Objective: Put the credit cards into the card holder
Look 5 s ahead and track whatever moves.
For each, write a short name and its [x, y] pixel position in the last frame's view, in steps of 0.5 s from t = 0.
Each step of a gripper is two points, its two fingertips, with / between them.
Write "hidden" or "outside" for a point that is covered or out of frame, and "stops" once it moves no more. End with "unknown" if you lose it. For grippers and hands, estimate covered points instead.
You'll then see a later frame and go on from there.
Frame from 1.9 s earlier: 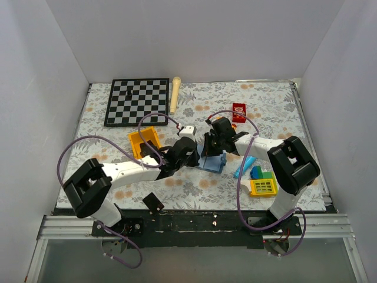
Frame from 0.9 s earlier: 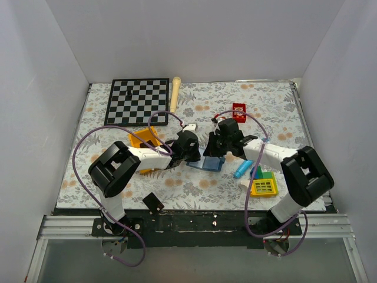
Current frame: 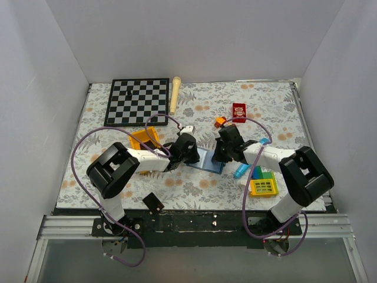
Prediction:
robot's left gripper: [197, 156]/[198, 156] [191, 159]/[192, 159] [194, 154]/[196, 154] [190, 147]/[191, 147] [152, 177]/[154, 176] [143, 171]/[150, 167] [140, 169]/[147, 165] [140, 167]/[147, 164] [141, 166]/[148, 162] stops
robot's right gripper: [214, 160]/[214, 160] [219, 160]/[219, 160] [214, 153]/[214, 153] [215, 153]/[216, 153] [189, 189]/[197, 184] [171, 212]/[177, 200] [163, 217]/[165, 203] [159, 217]/[159, 204] stops

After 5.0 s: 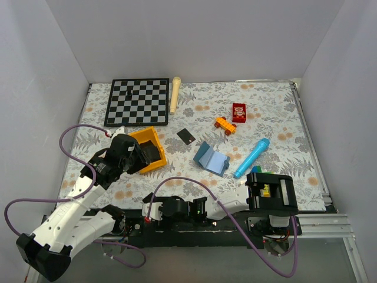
robot's right gripper: [159, 215]/[160, 201] [163, 205]/[164, 192] [173, 191]/[176, 179] [172, 207]/[173, 194] [171, 213]/[171, 200] [166, 212]/[165, 200] [157, 213]/[156, 201] [154, 213]/[152, 201] [152, 212]/[152, 209] [154, 209]/[154, 209] [170, 185]/[170, 185]

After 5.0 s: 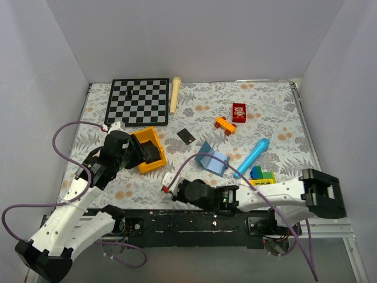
black credit card: hidden [229, 153] [213, 162] [200, 172] [198, 178] [197, 175] [194, 153] [192, 146] [190, 145] [189, 145] [193, 155]
robot's left gripper: [140, 157]/[148, 153] [150, 149]/[158, 146] [161, 142]/[170, 140] [176, 139]/[183, 146] [189, 163]/[188, 174] [197, 174]/[196, 177] [198, 161]/[199, 161] [185, 133]/[187, 133] [184, 139]/[186, 139] [187, 145]/[189, 145] [193, 153]/[194, 153]
robot's right gripper: [171, 184]/[171, 184] [224, 146]/[224, 146] [220, 155]/[220, 155] [203, 167]/[203, 167] [203, 171]/[203, 171] [203, 171]/[203, 171] [206, 160]/[210, 154] [223, 151]/[227, 151] [223, 153]/[223, 153] [219, 158]/[219, 158] [218, 159]/[218, 159]

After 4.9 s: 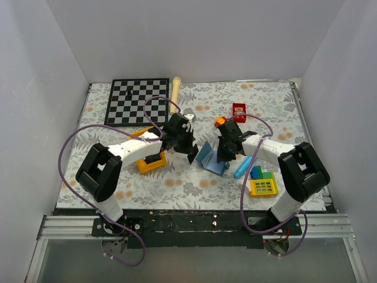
blue card holder: [212, 159] [210, 159] [211, 158] [212, 158] [210, 159] [204, 163] [202, 163] stops
black credit card: [193, 154] [193, 163] [193, 168] [193, 173] [188, 171] [184, 164] [185, 165] stops
robot's left gripper: [192, 152]/[194, 152] [194, 160]/[195, 160] [197, 163]/[198, 163] [201, 174]/[202, 175] [186, 174]/[187, 174] [182, 163]/[183, 163] [185, 155]/[186, 155] [191, 157]/[192, 157] [186, 164]/[187, 164] stops
robot's right gripper: [218, 160]/[218, 160] [212, 158]/[212, 158] [207, 158]/[207, 158] [207, 157]/[207, 157] [207, 163]/[207, 163] [200, 169]/[200, 169] [197, 169]/[197, 169] [197, 169]/[197, 169] [199, 169]/[199, 169] [207, 159]/[207, 159] [212, 162]/[212, 162]

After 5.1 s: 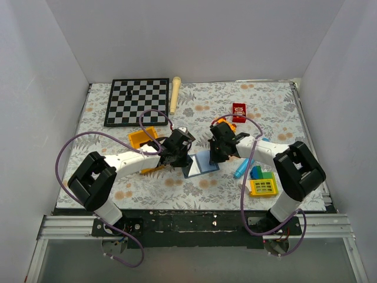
black credit card: [187, 166] [187, 165] [186, 164] [186, 164] [187, 164] [187, 164] [188, 165] [190, 165] [186, 161] [181, 153] [196, 155]
robot's left gripper: [185, 164]/[187, 164] [185, 164]/[186, 164] [185, 164]/[186, 164] [184, 164]/[186, 164] [176, 161]/[177, 161] [186, 159]/[187, 159] [187, 164]/[188, 164] [188, 163]/[189, 163] [181, 162]/[182, 162] [176, 149]/[178, 148] [193, 155]/[195, 155]
robot's right gripper: [210, 162]/[210, 162] [201, 164]/[201, 164] [196, 165]/[196, 165] [191, 164]/[191, 164] [191, 164]/[191, 164] [191, 164]/[191, 164] [192, 164]/[192, 164] [198, 165]/[198, 165] stops

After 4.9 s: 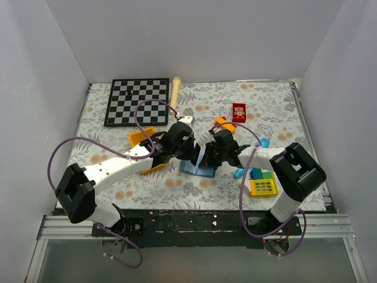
blue card holder: [198, 165] [203, 165] stops
black credit card: [196, 154] [196, 156] [193, 147] [197, 144] [206, 144] [212, 144] [216, 155] [218, 160] [213, 157] [209, 156] [209, 157]
robot's left gripper: [194, 153]/[195, 153] [194, 155]/[195, 155] [194, 148]/[195, 148] [198, 144]/[198, 144] [204, 145]/[204, 145] [197, 145]/[202, 145] [191, 142]/[197, 141] [211, 148]/[212, 149] [214, 156]/[215, 156] [209, 158]/[210, 158] [206, 166]/[207, 166]
robot's right gripper: [200, 165]/[200, 165] [208, 161]/[208, 161] [205, 157]/[215, 157] [209, 145]/[213, 145] [209, 141]/[210, 141] [215, 141]/[215, 141] [221, 156]/[221, 156] [217, 157]/[217, 157] [212, 155]/[212, 155] [207, 153]/[207, 153] [208, 156]/[208, 156]

